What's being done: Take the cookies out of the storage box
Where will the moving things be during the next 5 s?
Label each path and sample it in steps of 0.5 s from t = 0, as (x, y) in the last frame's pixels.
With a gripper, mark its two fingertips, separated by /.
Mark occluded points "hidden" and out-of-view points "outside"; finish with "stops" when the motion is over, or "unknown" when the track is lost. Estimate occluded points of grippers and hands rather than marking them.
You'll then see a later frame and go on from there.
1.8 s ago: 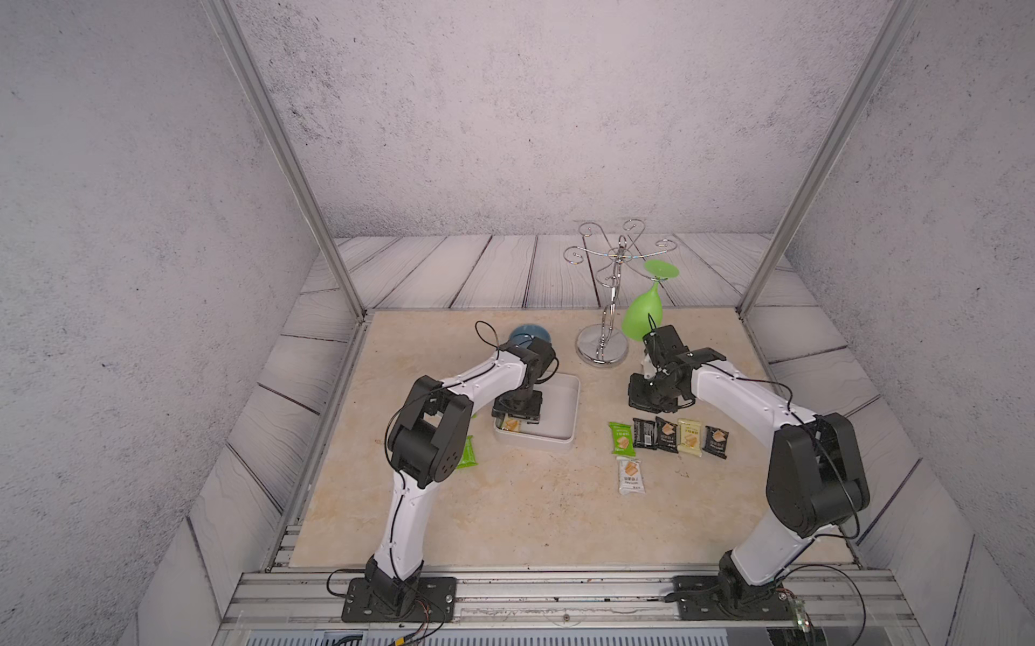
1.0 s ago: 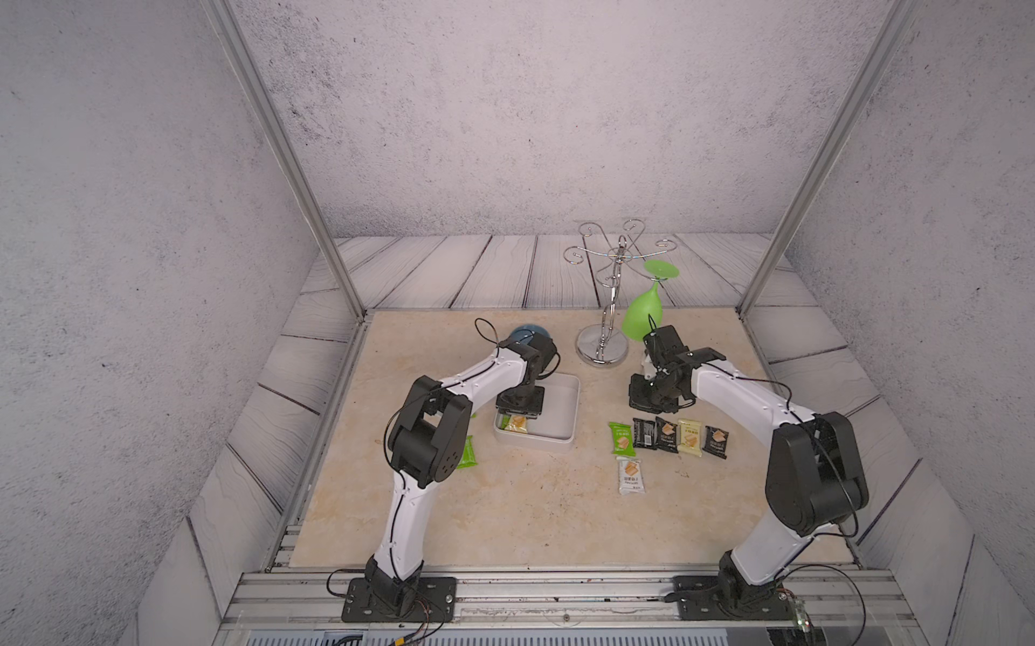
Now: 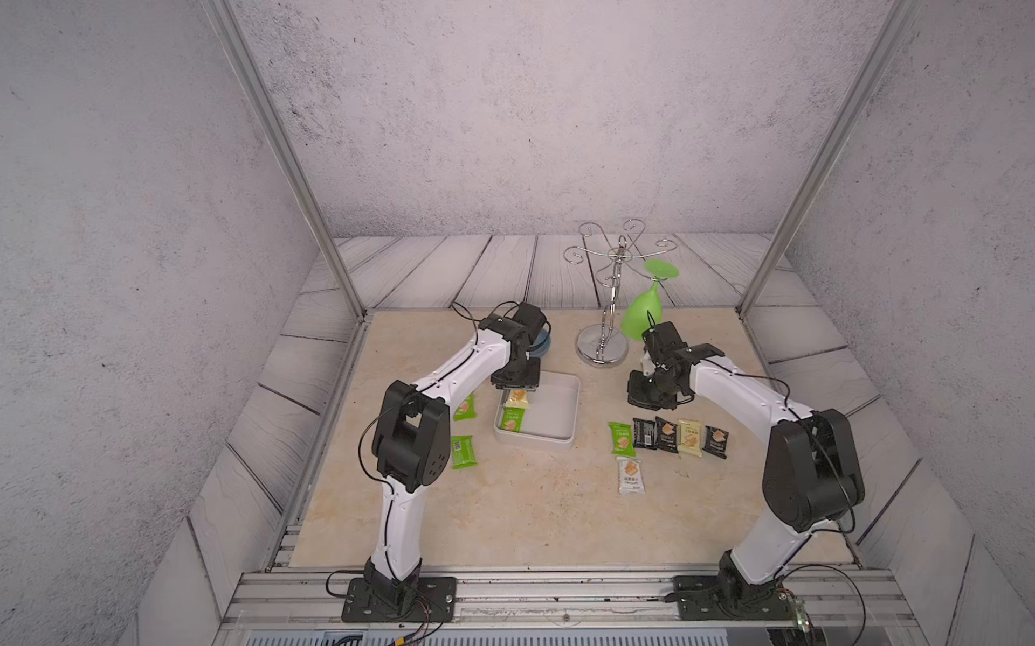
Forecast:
yellow cookie packet: (517, 394) (469, 394) (433, 402) (430, 406) (430, 407) (430, 407) (430, 407) hidden hidden (430, 407) (430, 407)
robot's left gripper: (512, 386)/(529, 387) (460, 382)/(477, 380) (419, 402)/(436, 397) (421, 404)/(437, 400) (421, 407)/(440, 401) (425, 401)/(449, 394) (477, 368)/(504, 364) (508, 385)/(535, 385) (503, 407)/(531, 408) (500, 419)/(528, 420) (503, 419)/(530, 420)

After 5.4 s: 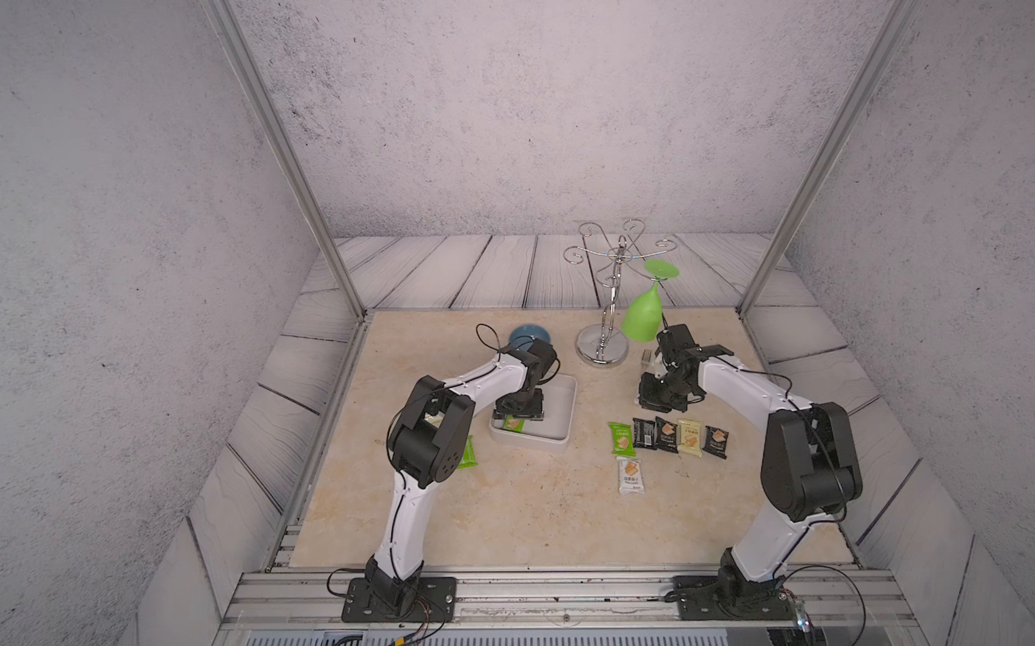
green cookie packet: (513, 420) (514, 420) (519, 422) (518, 418) (517, 409) (481, 411) (446, 438) (439, 449) stops
robot's left gripper: (505, 417)/(532, 418) (506, 415)/(532, 417) (513, 416)/(530, 417) (513, 414)/(530, 415) (515, 398)/(533, 398) (474, 399)/(492, 397) (433, 435)/(450, 430) (428, 445)/(445, 440) (423, 444)/(448, 438) (430, 419)/(456, 411) (473, 384)/(500, 379)
robot's right gripper: (643, 406)/(645, 406) (644, 406)/(646, 407) (645, 406)/(647, 407) (645, 406)/(647, 407) (645, 406)/(647, 407) (629, 392)/(631, 392) (615, 386)/(617, 386) (615, 387)/(617, 387) (616, 387)/(618, 387) (621, 392)/(623, 393) (632, 403)/(635, 404)

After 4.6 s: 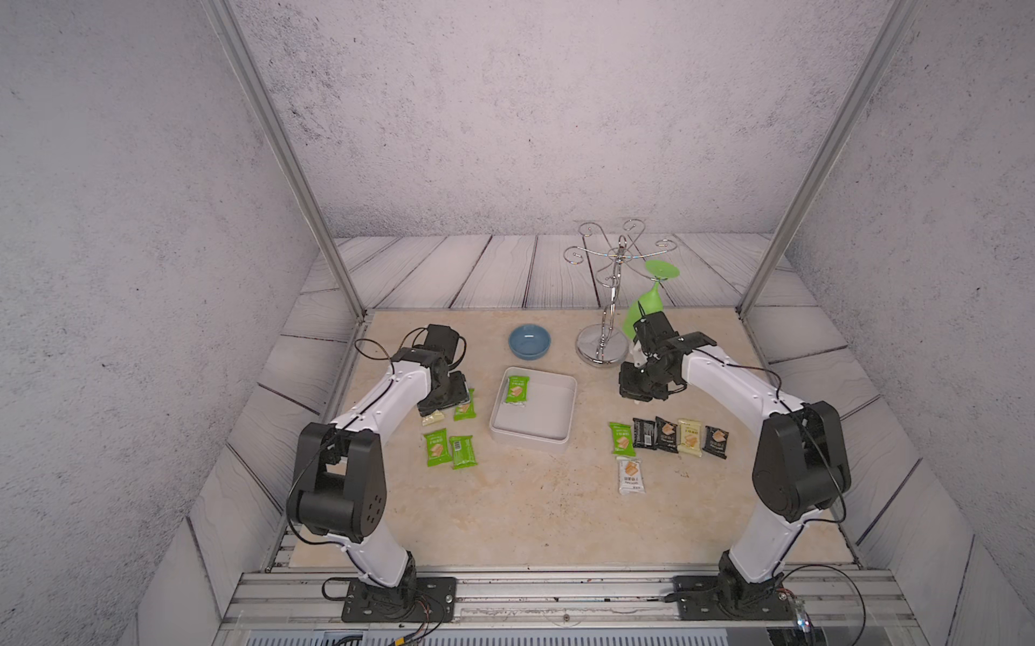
green cookie packet: (517, 389) (517, 389) (517, 389) (517, 389) (516, 389) (516, 389) (519, 389) (518, 388) (506, 405) (488, 443) (482, 470)
robot's left gripper: (436, 407)/(462, 400) (483, 384)/(509, 379) (508, 382)/(533, 380) (507, 385)/(532, 384) (508, 387)/(532, 387) (510, 386)/(532, 386) (513, 386)/(529, 385) (513, 383)/(529, 382) (499, 403)/(517, 402) (480, 436)/(499, 435) (474, 467)/(493, 466)
robot's right gripper: (622, 395)/(625, 395) (634, 405)/(636, 406) (646, 407)/(648, 407) (655, 406)/(657, 406) (657, 409)/(659, 409) (660, 409)/(662, 410) (662, 407)/(664, 408) (661, 406)/(663, 407) (658, 406)/(660, 407) (633, 410)/(635, 411) (633, 419)/(635, 420)

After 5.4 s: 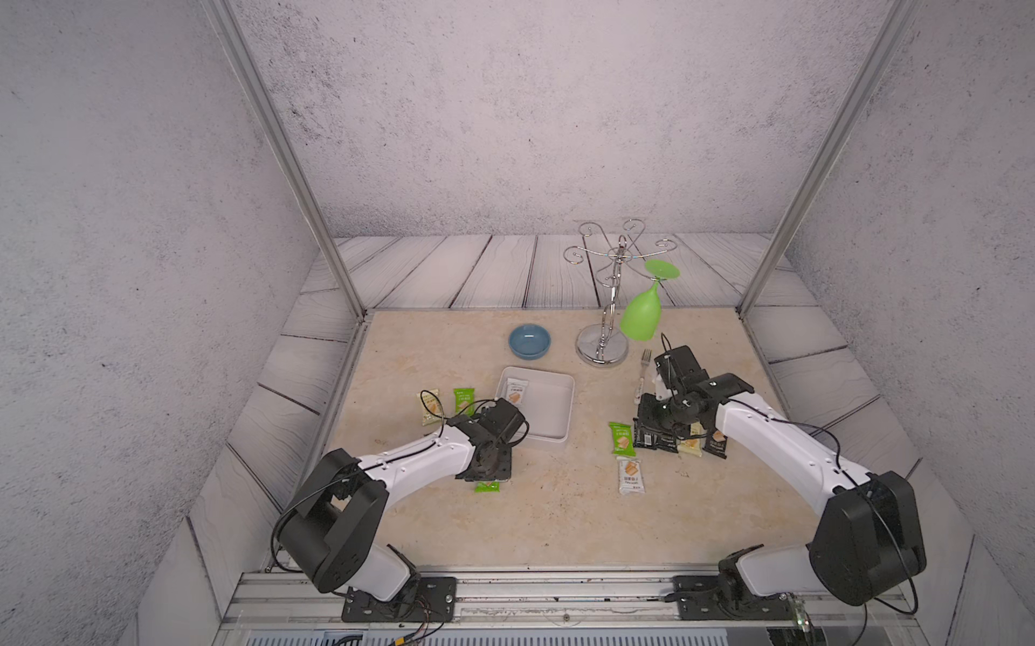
robot's left gripper: (482, 471)/(500, 471) (485, 474)/(505, 474) (481, 469)/(507, 469) (491, 425)/(520, 426) (510, 388)/(538, 390) (508, 389)/(535, 391) stops
robot's right gripper: (640, 425)/(642, 426) (642, 427)/(645, 428) (642, 426)/(645, 427) (635, 414)/(638, 414) (633, 409)/(635, 409) (626, 402)/(647, 407) (630, 399)/(658, 405) stops

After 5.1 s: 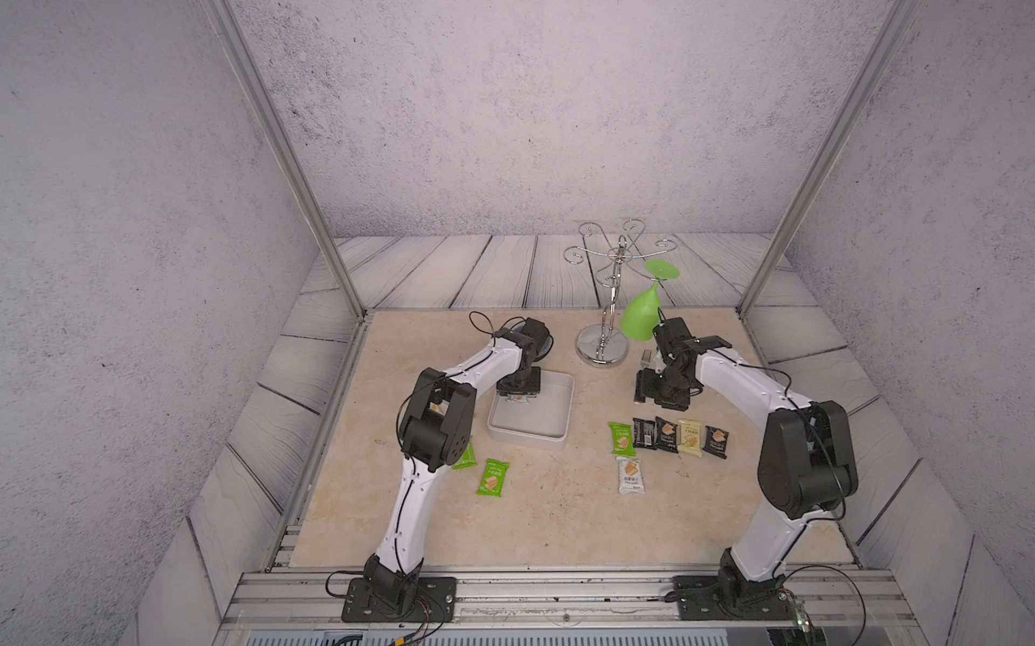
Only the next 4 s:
white cookie packet: (516, 391) (511, 384) hidden hidden (530, 481) stops
robot's left gripper: (512, 393)/(527, 394) (504, 392)/(521, 391) (498, 432)/(516, 432) (507, 469)/(526, 471) (518, 482)/(536, 485) (515, 484)/(541, 490) (471, 421)/(501, 421) (376, 411)/(408, 403) (383, 412)/(423, 403)
robot's right gripper: (635, 399)/(662, 405) (637, 400)/(664, 407) (639, 412)/(665, 420) (643, 426)/(670, 435) (647, 429)/(673, 438) (651, 428)/(679, 437) (688, 409)/(719, 412) (692, 398)/(724, 403) (684, 392)/(725, 398)

